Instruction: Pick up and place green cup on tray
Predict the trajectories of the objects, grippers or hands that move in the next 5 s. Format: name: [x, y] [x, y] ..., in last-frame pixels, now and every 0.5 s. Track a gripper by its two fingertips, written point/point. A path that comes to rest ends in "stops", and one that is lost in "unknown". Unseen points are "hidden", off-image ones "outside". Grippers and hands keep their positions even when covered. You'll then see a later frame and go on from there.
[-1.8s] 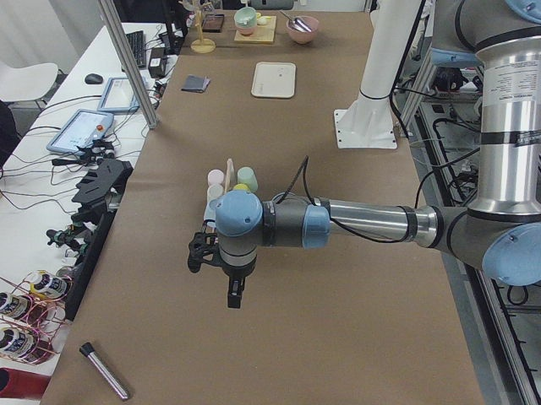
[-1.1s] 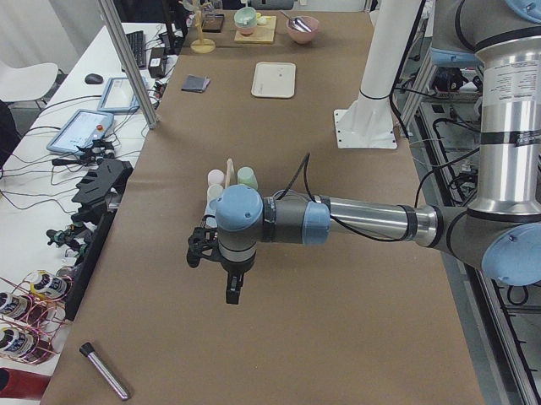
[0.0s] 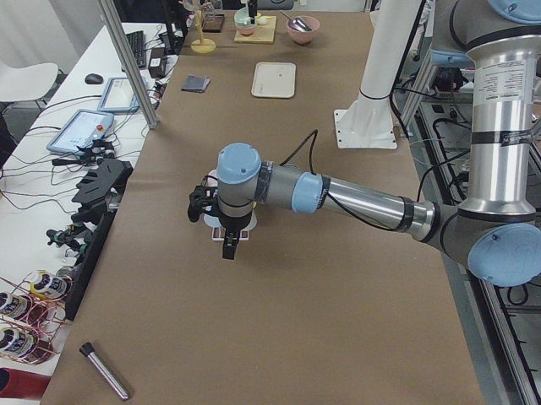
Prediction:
robot's left gripper: [230, 256]/[236, 227] [241, 232]/[246, 206] [251, 210]/[253, 184] [261, 183]/[262, 156] [271, 172]/[269, 147] [282, 170]/[279, 148] [299, 169]/[298, 148] [300, 172]/[302, 154] [301, 177]/[302, 158] [298, 191]/[301, 175] [283, 192]/[294, 192]
robot's right gripper: [255, 25]/[258, 18] [256, 35]/[259, 28] [261, 42]/[263, 35] [262, 54]/[265, 47] [261, 62]/[264, 56] [265, 63]/[268, 57] [270, 66]/[272, 60] [273, 65]/[274, 61] stops

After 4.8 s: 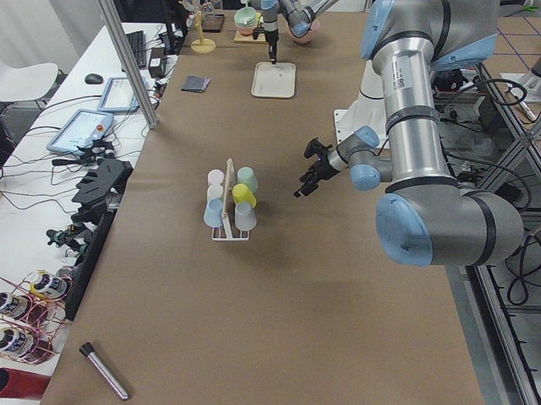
robot's left gripper: [291, 195]/[299, 185] [275, 186]/[287, 198] [273, 179]/[282, 202] [276, 174]/[279, 197] [280, 183]/[280, 204] [279, 183]/[282, 209] [280, 186]/[284, 212] [284, 184]/[285, 206] [290, 177]/[288, 194] [294, 167]/[292, 184] [287, 166]/[286, 184]

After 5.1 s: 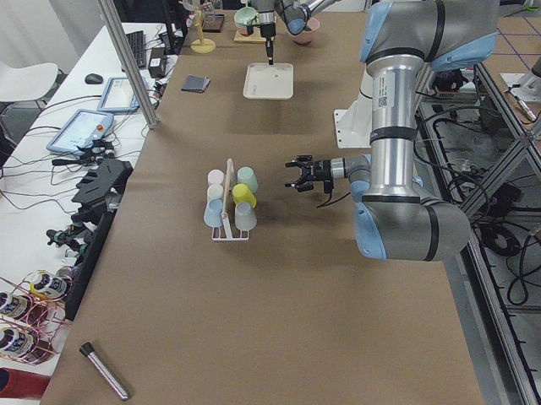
cream rectangular tray: [269, 81] [267, 96] [264, 112] [263, 120] [263, 124] [263, 128] [264, 131] stops
robot's left gripper: [285, 166]/[285, 184] [277, 170]/[277, 188] [272, 171]/[273, 189] [269, 172]/[270, 190] [266, 170]/[267, 188] [261, 171]/[262, 190] [255, 172]/[257, 190] [250, 172]/[252, 190] [247, 173]/[249, 191] stops
robot's right gripper: [272, 67]/[272, 67] [270, 82]/[270, 82] [268, 94]/[268, 94] [265, 102]/[265, 102] [266, 107]/[266, 107] [265, 108]/[266, 105] [261, 100]/[263, 95] [259, 88]/[260, 84] [256, 75]/[256, 71] [261, 53]/[261, 50] [261, 32]/[262, 29]

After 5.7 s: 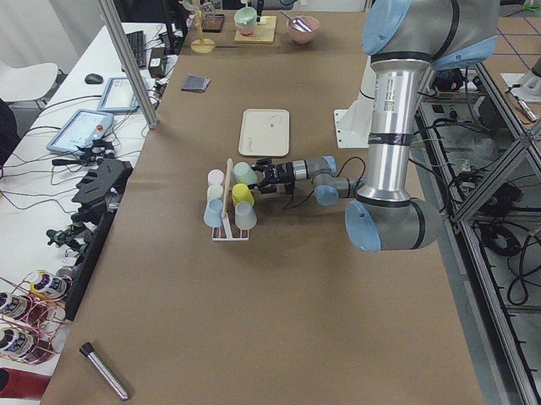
light green cup: [245, 175] [245, 173] [246, 170] [247, 166] [249, 158] [251, 154] [256, 154] [261, 156] [265, 154] [267, 149] [264, 144]
robot's left gripper: [246, 171]/[248, 187] [247, 169]/[248, 185] [247, 165]/[248, 180] [249, 162]/[249, 177] [250, 157]/[250, 173] [253, 146]/[253, 165] [257, 143]/[258, 164] [260, 143]/[264, 159] [264, 146]/[270, 153] [265, 138]/[272, 142] [265, 129]/[272, 132]
robot's right gripper: [260, 25]/[262, 20] [262, 22]/[264, 16] [267, 19]/[268, 13] [270, 19]/[271, 12] [273, 13]/[274, 7] [277, 11]/[278, 5] stops

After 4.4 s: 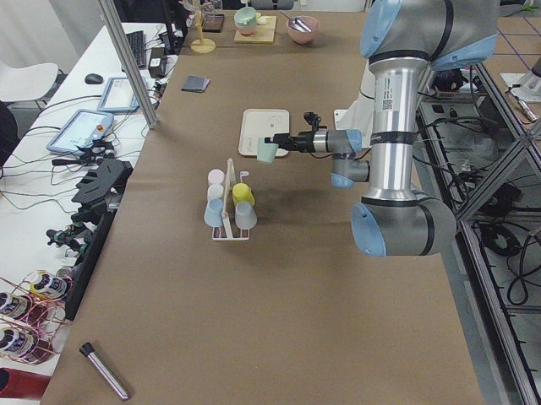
light green cup: [267, 150] [265, 145] [262, 140] [260, 135] [260, 132] [260, 132] [258, 135] [257, 137] [259, 136] [261, 135] [264, 132]
robot's left gripper: [265, 141]/[272, 146] [265, 129]/[272, 133] [261, 129]/[268, 132] [259, 127]/[265, 130] [259, 126]/[265, 129] [259, 119]/[265, 122] [258, 128]/[264, 131] [256, 129]/[260, 129] [258, 130]/[262, 129] [262, 129]/[265, 126] [266, 122]/[269, 119]

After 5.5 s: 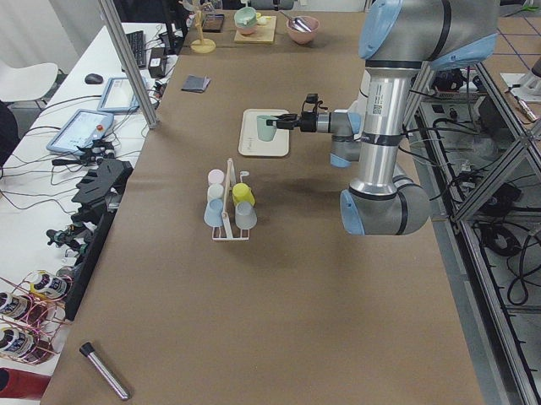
light green cup: [266, 128] [268, 139] [269, 151] [270, 162] [273, 157] [276, 150] [264, 135] [254, 128] [246, 122] [245, 122] [250, 126]
robot's left gripper: [267, 123]/[270, 119] [267, 125]/[270, 121] [267, 149]/[271, 142] [269, 164]/[271, 152] [274, 161]/[276, 148] [275, 152]/[277, 140] [265, 138]/[266, 127] [243, 121]/[244, 111] [240, 119]/[240, 110] [245, 124]/[246, 115] [250, 127]/[251, 119]

